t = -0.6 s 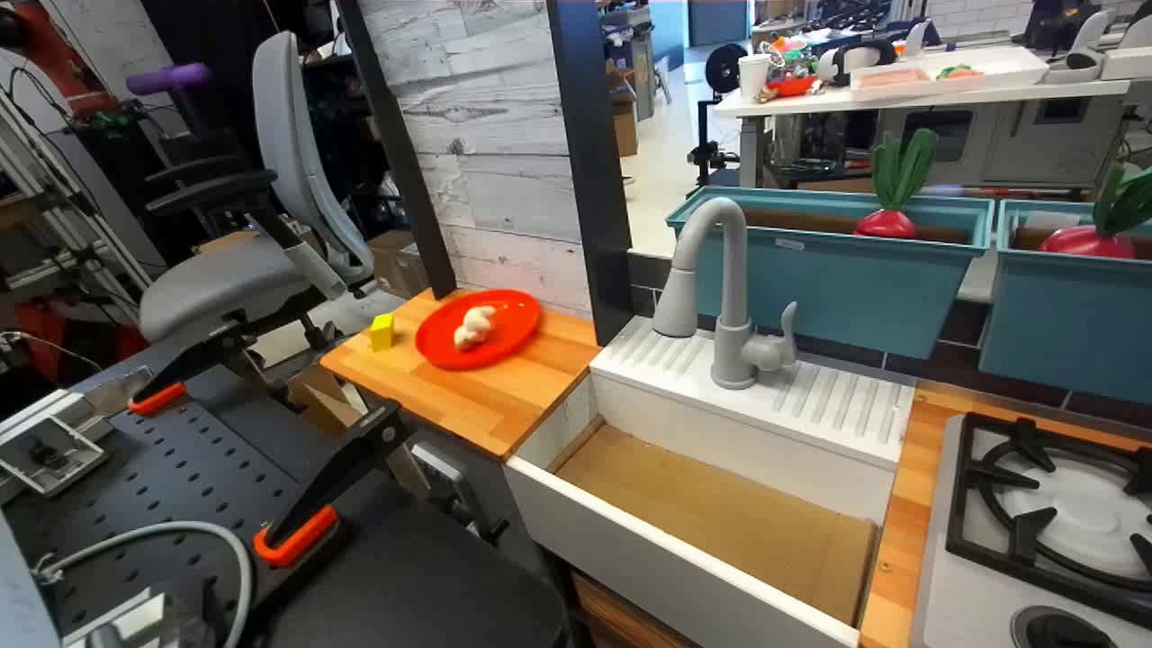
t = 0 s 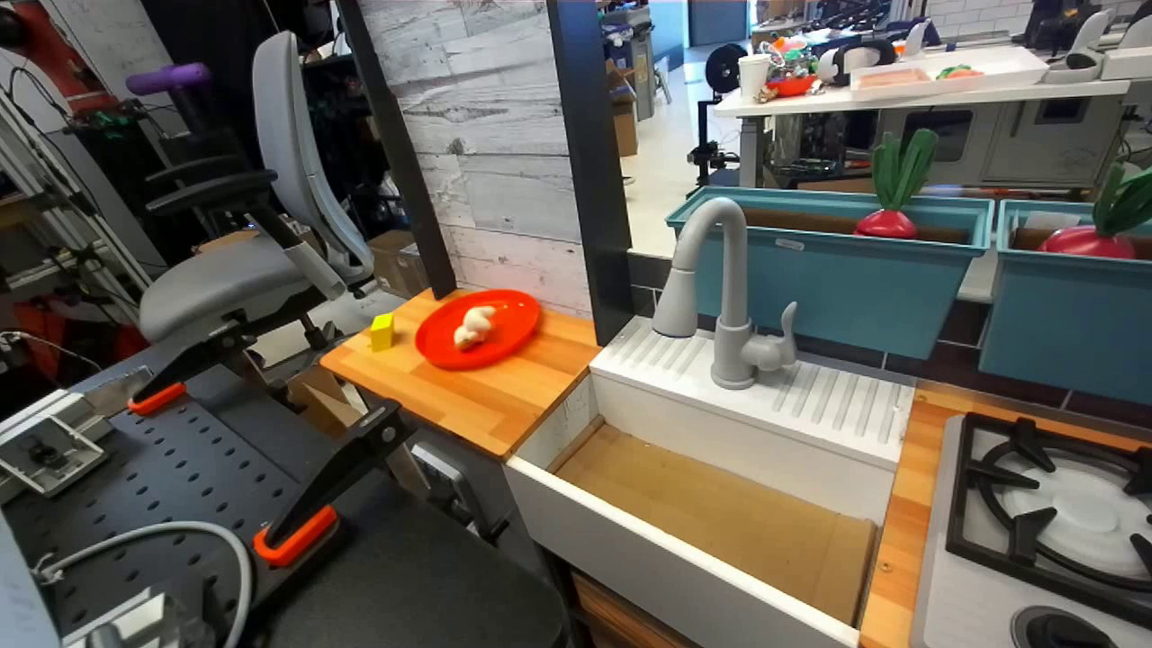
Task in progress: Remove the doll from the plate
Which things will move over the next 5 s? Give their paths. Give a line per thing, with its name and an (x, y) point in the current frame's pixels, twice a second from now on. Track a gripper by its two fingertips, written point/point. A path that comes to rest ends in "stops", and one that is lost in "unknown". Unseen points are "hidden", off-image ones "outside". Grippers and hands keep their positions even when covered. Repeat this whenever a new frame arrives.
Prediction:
small beige plush doll: (473, 328) (473, 328) (473, 328) (473, 328) (473, 328) (473, 328) (473, 328) (470, 323) (466, 319) (489, 304) (522, 336)
gripper: outside (54, 19)/outside (279, 173)/(261, 145) (397, 247)/(376, 219) (457, 292)/(437, 263) (470, 322)/(451, 293) (479, 335)/(463, 311) (479, 329)/(474, 321) (472, 317)/(469, 313) (496, 297)/(493, 293) (533, 334)/(529, 329)

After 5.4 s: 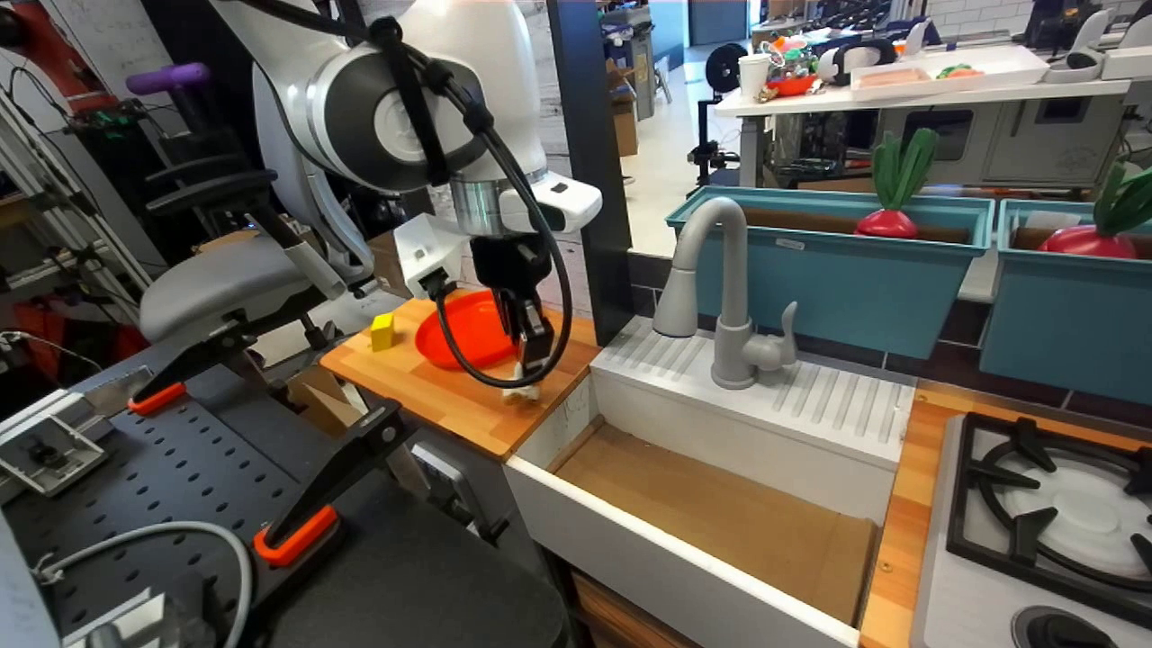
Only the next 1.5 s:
gripper: (533, 380)/(530, 375) (529, 380)/(523, 371) (539, 370)/(519, 342) (513, 324)/(487, 292)

